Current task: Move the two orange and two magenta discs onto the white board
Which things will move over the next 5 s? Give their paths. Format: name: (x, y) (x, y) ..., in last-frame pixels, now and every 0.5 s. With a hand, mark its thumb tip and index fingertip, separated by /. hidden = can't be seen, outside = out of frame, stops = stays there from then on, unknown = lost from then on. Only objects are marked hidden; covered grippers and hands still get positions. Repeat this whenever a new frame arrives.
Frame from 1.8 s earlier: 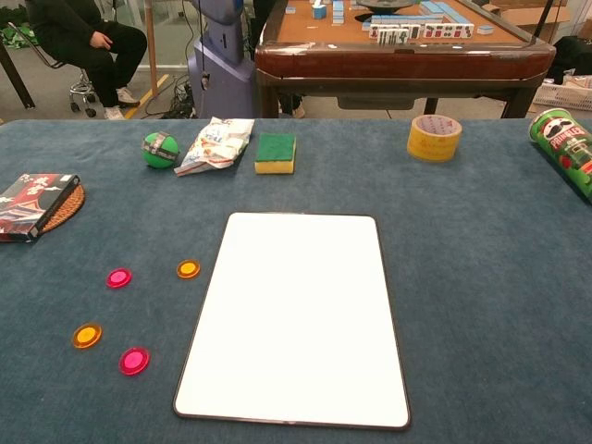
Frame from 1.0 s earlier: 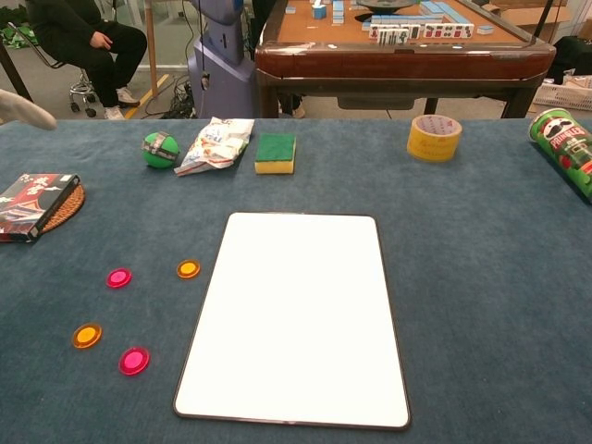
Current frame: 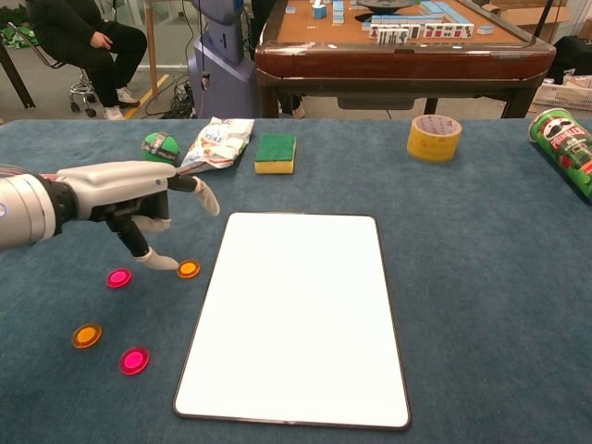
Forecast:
orange disc: (189, 269) (189, 269) (189, 269) (189, 269) (189, 269) (191, 268) (197, 265) (233, 272) (269, 293) stops
white five-fingered robot hand: (176, 265)/(216, 213) (169, 282)/(200, 243) (178, 288)/(202, 253) (181, 282)/(199, 253) (179, 281)/(192, 257) (182, 280)/(194, 258) (190, 276)/(200, 256) (219, 272)/(239, 242) (214, 281)/(249, 240) (138, 303)/(176, 264) (100, 332)/(138, 293)

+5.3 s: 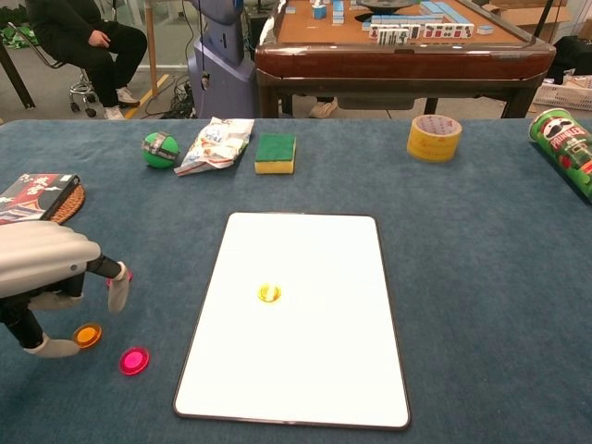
orange disc: (87, 336) (87, 336) (87, 336) (87, 336) (87, 336) (98, 323) (150, 295) (222, 283) (264, 289) (279, 327) (279, 327)
white five-fingered robot hand: (77, 349)/(115, 310) (73, 357)/(109, 321) (75, 349)/(105, 319) (72, 352)/(100, 323) (79, 353)/(105, 326) (92, 339)/(113, 314) (145, 312)/(165, 287) (217, 299)/(238, 274) (257, 301)/(284, 276) (236, 302)/(277, 266) (179, 324)/(218, 291)

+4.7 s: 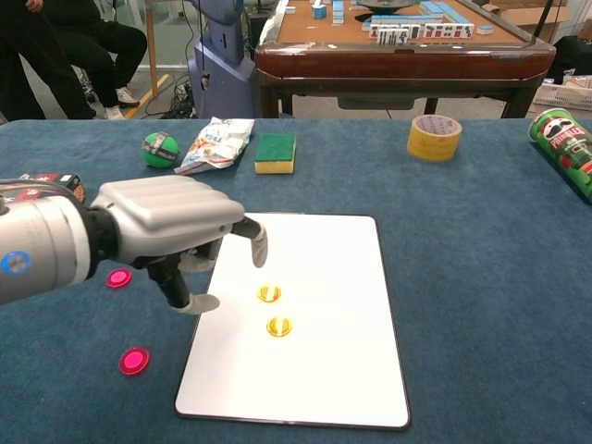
magenta disc: (134, 361) (134, 361) (134, 361) (134, 361) (133, 362) (132, 363) (132, 363) (149, 336) (215, 270) (275, 222) (310, 217)
white five-fingered robot hand: (217, 302)/(259, 265) (153, 338)/(190, 308) (123, 362)/(157, 336) (114, 373)/(150, 346) (112, 376)/(147, 349) (115, 376)/(146, 351) (119, 374)/(147, 352) (135, 347)/(163, 327) (204, 282)/(227, 262) (266, 234)/(284, 214) (302, 218)/(320, 198)

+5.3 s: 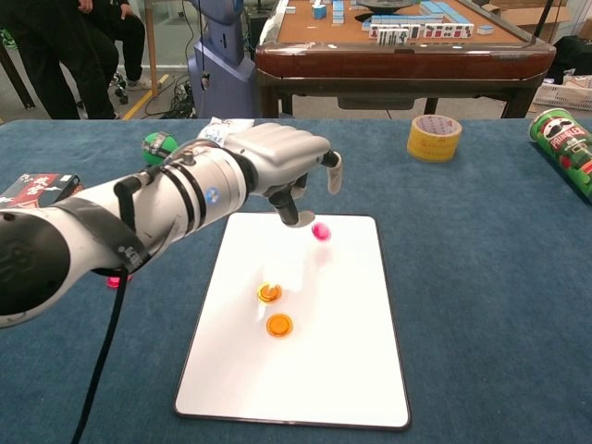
magenta disc: (321, 231) (319, 245) stops
magenta disc: (118, 277) (118, 277) (118, 277) (118, 277) (118, 277) (118, 277) (118, 278) (119, 279) (130, 273) (199, 243) (272, 245)
white five-fingered robot hand: (313, 216)/(333, 191) (264, 238)/(290, 198) (182, 257)/(207, 220) (123, 275)/(152, 239) (112, 289)/(139, 255) (112, 291)/(135, 262) (112, 290)/(130, 266) (113, 290)/(128, 268) (124, 286)/(139, 265) (193, 256)/(206, 234) (267, 258)/(280, 233)

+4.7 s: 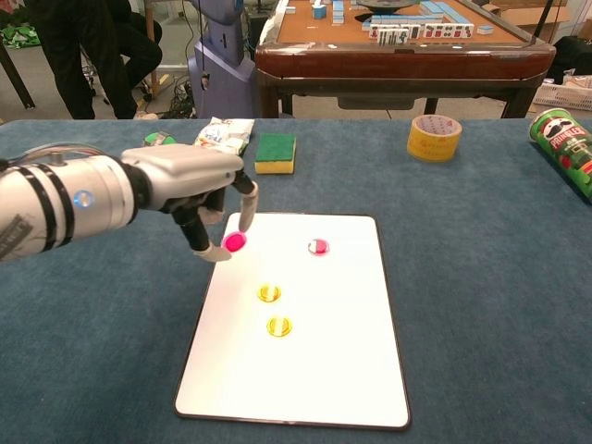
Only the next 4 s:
magenta disc: (234, 242) (297, 246) (341, 246) (347, 257) (344, 274) stops
white five-fingered robot hand: (229, 255)/(242, 230) (292, 260)/(305, 234) (336, 260)/(349, 235) (344, 260)/(360, 231) (326, 261)/(351, 225) (265, 253)/(297, 207) (117, 231)/(160, 174) (20, 225)/(68, 164) outside

